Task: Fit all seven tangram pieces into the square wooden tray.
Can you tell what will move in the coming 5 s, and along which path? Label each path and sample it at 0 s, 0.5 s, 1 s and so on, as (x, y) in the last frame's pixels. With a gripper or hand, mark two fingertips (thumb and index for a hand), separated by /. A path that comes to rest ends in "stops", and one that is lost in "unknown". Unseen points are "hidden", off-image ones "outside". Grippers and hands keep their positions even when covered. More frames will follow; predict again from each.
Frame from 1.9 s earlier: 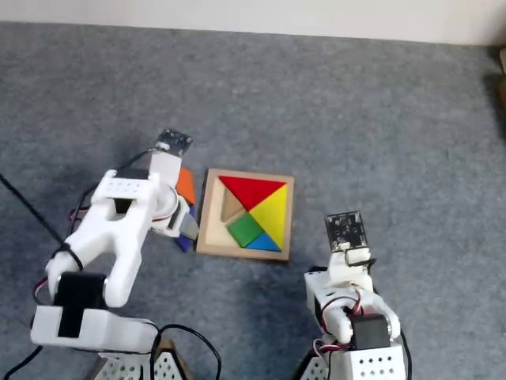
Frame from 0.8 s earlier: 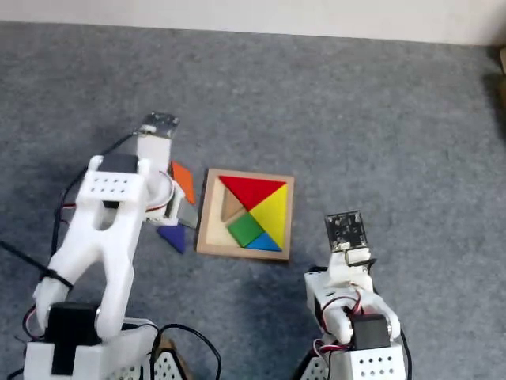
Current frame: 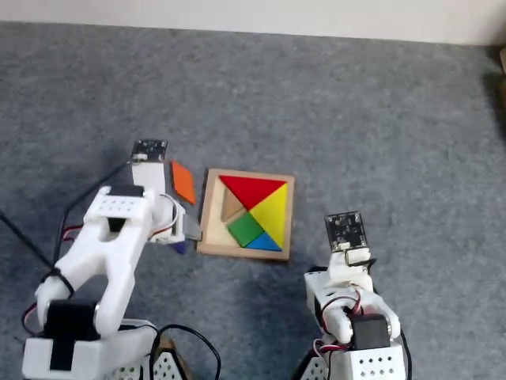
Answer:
left gripper: (157, 236)/(201, 239) (158, 230)/(202, 236) (160, 228)/(190, 233) (161, 228)/(182, 233) (158, 226)/(189, 232) (157, 224)/(194, 234) (158, 219)/(194, 230) (171, 218)/(195, 230) (172, 221)/(204, 232) (170, 224)/(202, 235) (165, 227)/(195, 240)

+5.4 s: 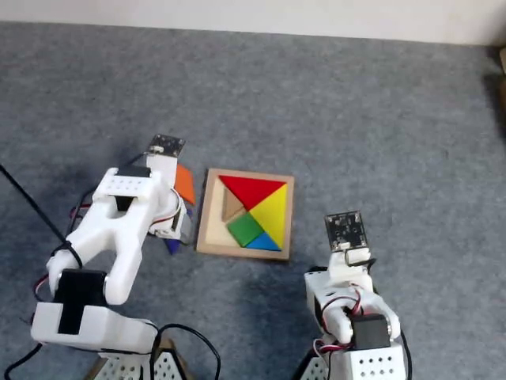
purple triangle: (174, 230) (174, 230) (174, 230) (174, 230) (191, 251) (235, 306) (270, 350) stops
left gripper: (161, 230)/(188, 243) (161, 230)/(189, 241) (159, 222)/(189, 233) (159, 222)/(189, 233) (158, 221)/(185, 231) (156, 219)/(175, 226) (153, 221)/(166, 225) (147, 239)/(160, 242) (141, 218)/(166, 219) (130, 200)/(166, 198) (108, 192)/(145, 187)

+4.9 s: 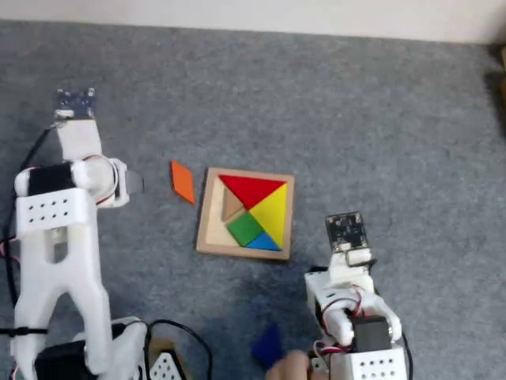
purple triangle: (270, 350) (261, 330) (226, 254) (218, 236) stops
orange parallelogram: (183, 183) (183, 183) (183, 183) (183, 183) (184, 184) (187, 185) (177, 183) (218, 198) (228, 202) (225, 201) (221, 200)
left gripper: (107, 193)/(144, 188) (133, 186)/(168, 183) (146, 179)/(182, 180) (154, 172)/(187, 172) (166, 175)/(193, 179) (179, 181)/(199, 189) (170, 179)/(191, 188) (211, 195)/(232, 207) (218, 191)/(239, 203) (216, 183)/(237, 192) (214, 175)/(234, 182)
human hand: (269, 378)/(279, 365) (244, 345)/(251, 321) (231, 303)/(227, 271) outside outside outside outside outside outside outside outside

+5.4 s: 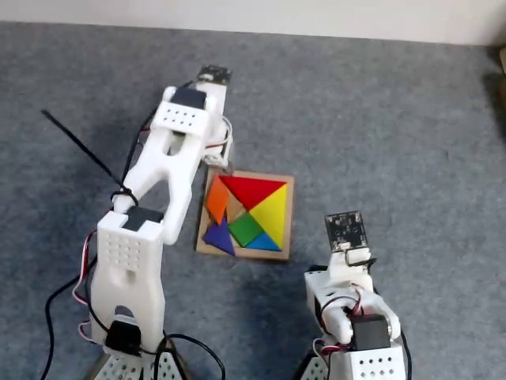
purple triangle: (221, 237) (221, 237) (221, 237) (221, 237) (207, 253) (200, 263) (199, 266) stops
left gripper: (212, 169)/(232, 174) (209, 164)/(228, 171) (220, 184)/(232, 191) (228, 227)/(239, 234) (214, 240)/(225, 247) (211, 238)/(223, 244) (216, 226)/(229, 231) (220, 214)/(235, 219) (232, 204)/(248, 209) (237, 193)/(255, 198) (207, 189)/(226, 193)

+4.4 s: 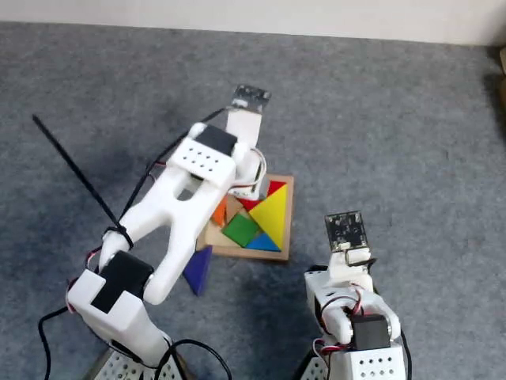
green square: (240, 230) (240, 230) (240, 230) (240, 230) (241, 230) (242, 230) (243, 230) (244, 230) (244, 230) (247, 227) (251, 222)
small blue triangle: (263, 244) (263, 244) (263, 244) (263, 244) (263, 244) (263, 244) (263, 244) (263, 244) (263, 244) (265, 241) (270, 234)
left gripper: (243, 196)/(260, 202) (213, 186)/(232, 191) (190, 198)/(208, 202) (198, 202)/(215, 207) (203, 199)/(221, 203) (208, 202)/(227, 207) (214, 203)/(233, 209) (211, 195)/(230, 201) (207, 227)/(227, 233) (215, 238)/(234, 243) (215, 228)/(234, 234)

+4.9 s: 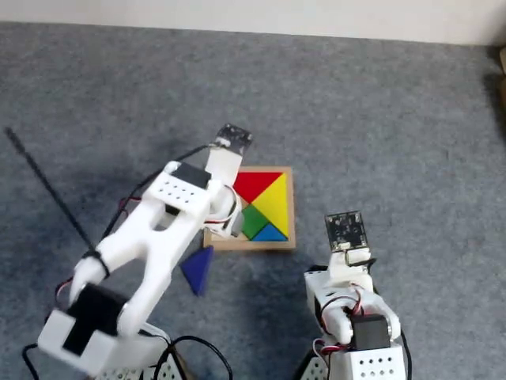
purple triangle: (197, 268) (197, 268) (197, 268) (197, 268) (197, 268) (197, 268) (197, 268) (195, 269) (191, 270) (188, 270) (185, 270)
left gripper: (218, 231)/(237, 237) (202, 215)/(222, 222) (195, 222)/(215, 228) (194, 219)/(213, 225) (198, 211)/(218, 216) (191, 209)/(216, 215) (184, 232)/(215, 241) (181, 258)/(212, 267) (178, 263)/(203, 272) (175, 266)/(200, 275) (172, 268)/(196, 278)

